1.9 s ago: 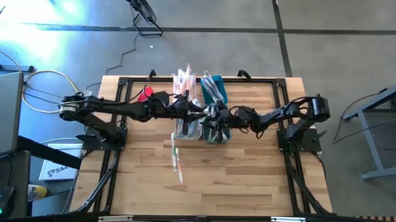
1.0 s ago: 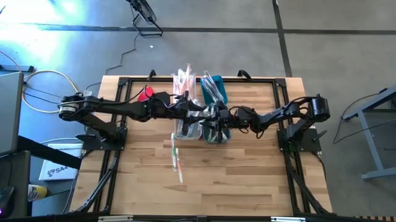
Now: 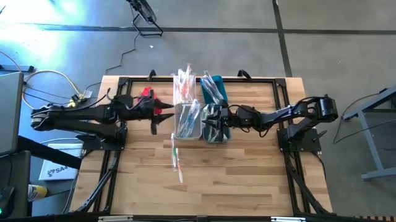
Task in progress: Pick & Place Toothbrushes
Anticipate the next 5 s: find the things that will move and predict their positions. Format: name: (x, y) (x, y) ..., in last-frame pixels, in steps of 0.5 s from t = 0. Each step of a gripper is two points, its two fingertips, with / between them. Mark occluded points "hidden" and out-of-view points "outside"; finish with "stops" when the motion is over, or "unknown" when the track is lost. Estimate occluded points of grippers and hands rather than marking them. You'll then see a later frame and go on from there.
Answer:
wrapped green toothbrush: (211, 115) (211, 112) (212, 118) (217, 125) (219, 126) stops
robot's left gripper: (175, 107)/(176, 113) (161, 110)/(161, 117) (161, 112)/(161, 118) stops
robot's right gripper: (203, 121)/(203, 119) (205, 115)/(206, 113) (210, 121)/(211, 120) (211, 128)/(212, 127) (211, 127)/(213, 124) (213, 124)/(215, 120) (220, 119)/(221, 117) (220, 115)/(221, 113) (225, 118)/(225, 117) (232, 115)/(232, 114) (238, 115)/(238, 113)

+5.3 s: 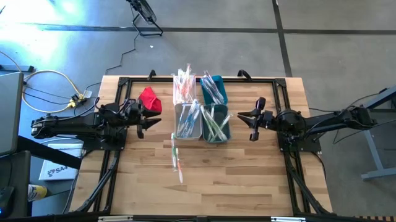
robot's left gripper: (161, 113)/(161, 119) (163, 113)/(163, 117) (176, 125)/(176, 130) (183, 145)/(184, 149) (177, 158)/(182, 161) (168, 157)/(174, 159) (170, 156)/(176, 158) stops

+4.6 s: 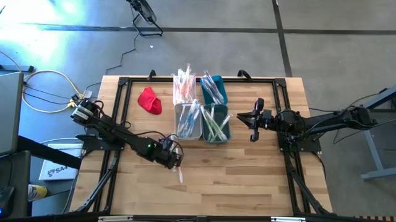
wrapped green toothbrush: (222, 128) (228, 126) (234, 124) stops
wrapped green toothbrush: (174, 152) (175, 154) (177, 156) (181, 160) (188, 157) (200, 142) (208, 134) (211, 133) stops
wrapped orange toothbrush: (179, 165) (180, 166) (181, 167) (184, 169) stops
grey bin of blue toothbrushes: (188, 121) (195, 123) (201, 124) stops
dark green bin of toothbrushes: (217, 123) (223, 122) (229, 121) stops
robot's left gripper: (171, 155)/(176, 157) (172, 155)/(175, 156) (170, 161)/(170, 161) (167, 171)/(168, 171) (185, 167)/(185, 168) (202, 154)/(202, 155) (209, 136)/(209, 137) stops
robot's right gripper: (237, 116)/(237, 115) (237, 116)/(237, 115) (237, 116)/(237, 115) (237, 116)/(237, 115) (237, 116)/(237, 115) (237, 117)/(237, 116) (237, 124)/(236, 123) (230, 128)/(229, 120) (218, 135)/(216, 125) (208, 136)/(206, 126) (207, 132)/(207, 130)

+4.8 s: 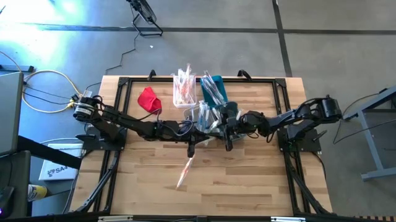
wrapped green toothbrush: (212, 133) (213, 131) (213, 131) (213, 130) (213, 126) (223, 120) (223, 120) (223, 120) stops
robot's left gripper: (209, 137)/(209, 138) (209, 137)/(209, 138) (209, 135)/(209, 138) (208, 133)/(209, 142) (202, 135)/(203, 144) (199, 135)/(200, 144) (199, 136)/(200, 144) (199, 136)/(200, 144) (199, 135)/(200, 143) (199, 135)/(200, 143) (198, 130)/(200, 138)
robot's right gripper: (207, 133)/(207, 128) (207, 131)/(207, 131) (207, 131)/(207, 130) (207, 131)/(207, 130) (208, 127)/(208, 127) (224, 111)/(224, 110) (224, 115)/(224, 114) (225, 120)/(226, 119) (225, 119)/(225, 119) (227, 116)/(230, 113) (226, 112)/(229, 109)

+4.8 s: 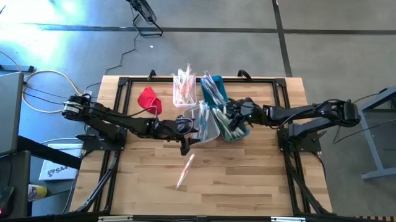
robot's left gripper: (198, 132)/(200, 140) (192, 122)/(196, 130) (192, 121)/(193, 123) (188, 115)/(189, 116) (187, 112)/(188, 112) (188, 114)/(188, 114) (190, 115)/(190, 115) (185, 117)/(185, 117) (170, 129)/(170, 130) (163, 131)/(163, 131) (163, 134)/(163, 134)

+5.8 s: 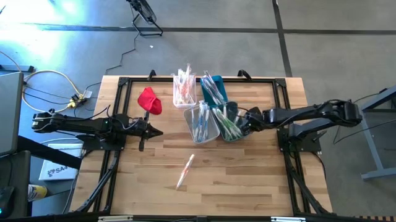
wrapped green toothbrush: (235, 124) (229, 127) (221, 130) (213, 132) (209, 133) stops
wrapped green toothbrush: (226, 123) (221, 125) (212, 127) (205, 128) (200, 128) stops
grey bin of blue toothbrushes: (202, 125) (197, 125) (188, 125) (180, 125) (176, 125) stops
dark green bin of toothbrushes: (230, 121) (225, 124) (216, 127) (208, 128) (204, 129) stops
robot's left gripper: (163, 134)/(163, 134) (163, 134)/(163, 134) (163, 134)/(163, 134) (163, 132)/(163, 132) (163, 127)/(163, 127) (157, 115)/(157, 116) (154, 114)/(154, 114) (155, 114)/(155, 114) (158, 115)/(158, 115) stops
robot's right gripper: (250, 125)/(250, 125) (237, 122)/(237, 122) (229, 126)/(229, 126) (220, 129)/(220, 129) (219, 130)/(219, 130) (219, 123)/(219, 123) (221, 120)/(221, 120) stops

